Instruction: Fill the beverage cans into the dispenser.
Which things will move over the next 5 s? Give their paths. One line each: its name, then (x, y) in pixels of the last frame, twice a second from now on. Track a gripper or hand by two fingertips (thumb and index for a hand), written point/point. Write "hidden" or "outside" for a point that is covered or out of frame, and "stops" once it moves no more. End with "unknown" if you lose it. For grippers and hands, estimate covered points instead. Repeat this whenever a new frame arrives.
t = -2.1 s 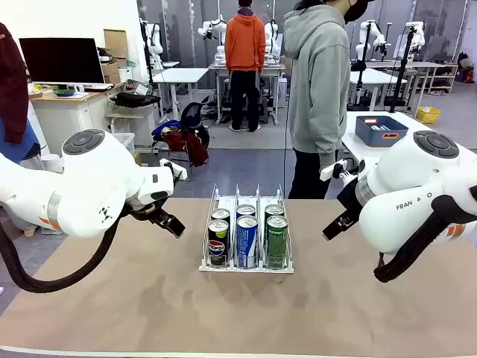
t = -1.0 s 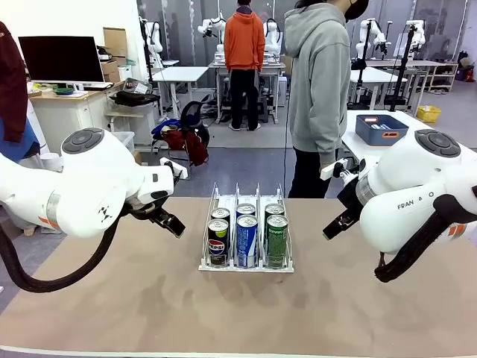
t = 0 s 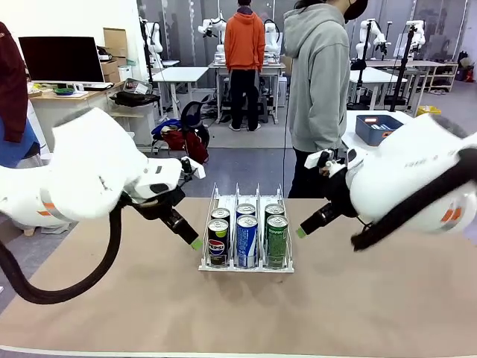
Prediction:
robot's left gripper: (198, 247)/(182, 229) (180, 232)/(173, 219) (185, 237)/(178, 223) (153, 181)/(157, 178) (128, 127)/(125, 116) (117, 119)/(110, 105) (117, 119)/(111, 104) (117, 119)/(111, 104) (112, 120)/(108, 106) (100, 93)/(94, 75) (102, 87)/(95, 72)
robot's right gripper: (321, 221)/(300, 234) (339, 202)/(322, 209) (334, 204)/(316, 211) (360, 158)/(348, 160) (408, 112)/(395, 114) (425, 104)/(413, 107) (426, 101)/(414, 104) (426, 101)/(414, 104) (435, 91)/(423, 96) (464, 53)/(451, 60) (472, 45)/(459, 50)

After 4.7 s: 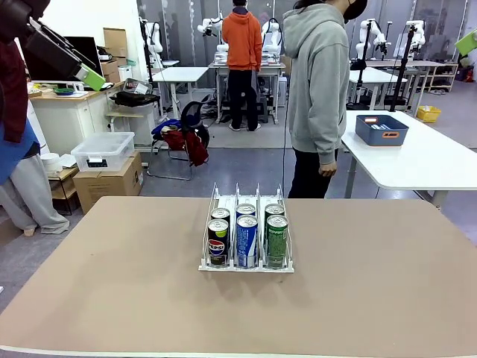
blue plastic bin: (382, 131) (382, 131) (382, 131) (382, 131) (382, 131) (382, 131) (382, 131) (382, 131) (382, 131) (380, 123) (378, 102)
hand on the left: (335, 172)/(330, 174) (335, 172)/(330, 174) (335, 172)/(330, 174) (335, 172)/(330, 174) (335, 172)/(330, 174) (335, 173)/(330, 174) (335, 173)/(330, 174) (335, 173)/(330, 175) (375, 146)/(371, 150) (395, 124)/(392, 129) (392, 101)/(390, 107)
robot's left gripper: (101, 88)/(94, 72) (102, 87)/(95, 72) (102, 87)/(95, 72) (103, 79)/(93, 67) (104, 61)/(91, 51) stops

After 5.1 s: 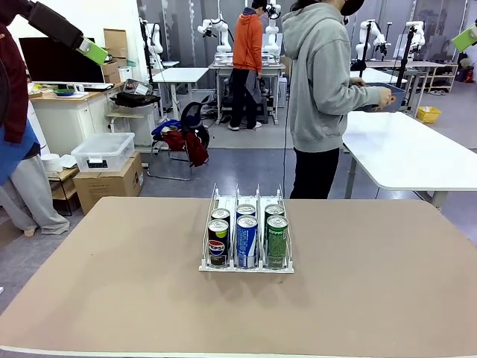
blue plastic bin: (377, 97) (366, 98) (338, 111) (292, 124) (258, 129) (241, 135) (241, 139) (247, 136) (255, 131) stops
black Pepsi can: hidden hidden hidden hidden hidden (236, 132) (236, 136) hidden hidden (244, 125) (244, 104)
hand on the left: (392, 95)/(390, 102) (372, 95)/(370, 102) (320, 104)/(319, 113) (256, 113)/(255, 123) (220, 119)/(216, 127) (204, 125)/(198, 132) (202, 129)/(196, 137) (208, 125)/(202, 134) (222, 118)/(217, 128) (243, 117)/(239, 125) (241, 101)/(250, 109)
hand on the right: (364, 84)/(366, 88) (370, 87)/(375, 89) (354, 100)/(361, 102) (323, 113)/(332, 115) (295, 116)/(301, 124) (281, 122)/(287, 130) (282, 125)/(288, 135) (286, 118)/(294, 137) (292, 110)/(301, 137) (295, 110)/(305, 136) (293, 106)/(303, 133)

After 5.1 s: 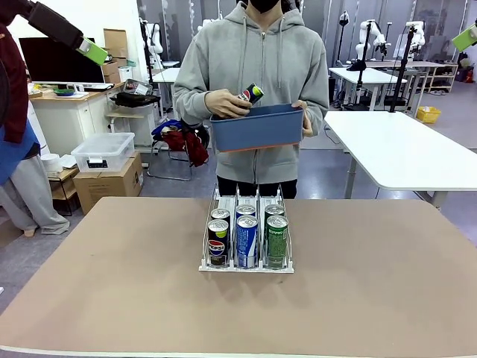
black Pepsi can: (244, 99) (201, 69) (163, 93) (163, 101) (163, 107) (162, 110) (162, 110) (160, 112) stops
hand on the left: (240, 97)/(251, 105) (195, 76)/(209, 76) (178, 91)/(160, 107) (180, 100)/(160, 115) (181, 106)/(159, 122) (181, 108)/(158, 124) (180, 109)/(157, 124) (177, 110)/(156, 126) (177, 111)/(155, 127) (176, 110)/(153, 126) (174, 109)/(151, 124)
hand on the right: (292, 105)/(303, 132) (291, 103)/(300, 131) (292, 105)/(302, 132) (295, 107)/(305, 135) (299, 110)/(308, 138) (300, 113)/(309, 140) stops
robot's left gripper: (104, 61)/(91, 51) (104, 61)/(91, 51) (104, 61)/(91, 51) (104, 61)/(91, 51) (104, 61)/(91, 51) (103, 61)/(91, 51) (119, 77)/(101, 60) (139, 100)/(123, 79) (140, 100)/(124, 79) (148, 104)/(131, 85) (153, 110)/(136, 93)

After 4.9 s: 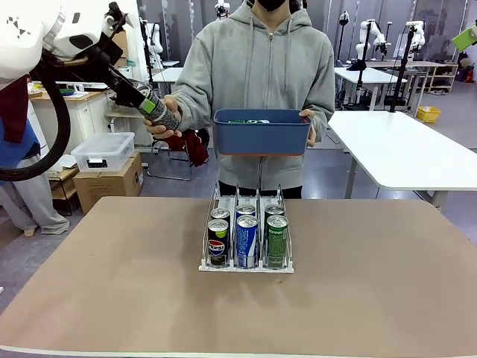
hand on the left: (174, 109)/(151, 124) (173, 108)/(150, 123) (173, 108)/(150, 123) (174, 109)/(151, 125) (173, 109)/(150, 125) (170, 108)/(148, 125) (168, 109)/(145, 125) (168, 109)/(145, 126) (168, 110)/(145, 126) (206, 113)/(213, 145) (208, 116)/(218, 142)
hand on the right: (300, 114)/(308, 142) (300, 114)/(308, 142) (301, 114)/(309, 142) (302, 114)/(310, 142) (302, 114)/(310, 141) (302, 112)/(309, 139) (300, 112)/(308, 139) (300, 112)/(307, 139) (299, 110)/(306, 139) (294, 107)/(302, 136) (294, 105)/(303, 133)
robot's left gripper: (152, 110)/(135, 93) (157, 111)/(140, 95) (159, 115)/(143, 100) (159, 112)/(153, 107) (156, 110)/(156, 109) (158, 114)/(147, 105) stops

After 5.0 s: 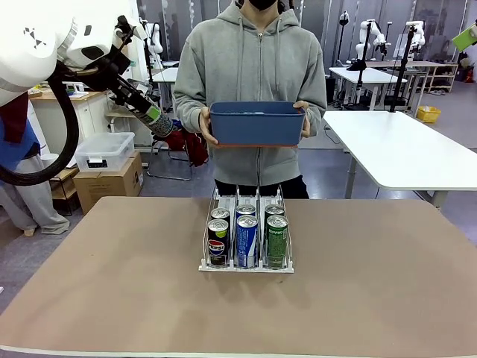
blue plastic bin: (257, 125) (265, 125) (270, 126) (270, 125) (269, 127) (271, 130) stops
black Pepsi can: (151, 116) (150, 128) (146, 168) (144, 197) (149, 200) (178, 213) (208, 230) (213, 243) (212, 241) (212, 239) (213, 235)
green soda can: (245, 121) (253, 120) (258, 122) (258, 122) hidden (258, 133) stops
hand on the left: (208, 116)/(218, 142) (216, 118)/(224, 144) (223, 120)/(230, 145) (223, 120)/(230, 145) (224, 119)/(229, 147) (231, 111)/(229, 148) (237, 118)/(230, 148) stops
hand on the right: (294, 105)/(303, 133) (303, 108)/(309, 136) (309, 109)/(314, 136) (306, 110)/(313, 136) stops
robot's left gripper: (156, 116)/(146, 106) (155, 127)/(144, 117) (154, 174)/(142, 161) (152, 200)/(142, 184) (153, 201)/(142, 187) (189, 213)/(176, 200) (217, 230)/(204, 217) (222, 243)/(210, 229) (220, 244)/(209, 229) (219, 243)/(206, 229) (222, 239)/(209, 226)

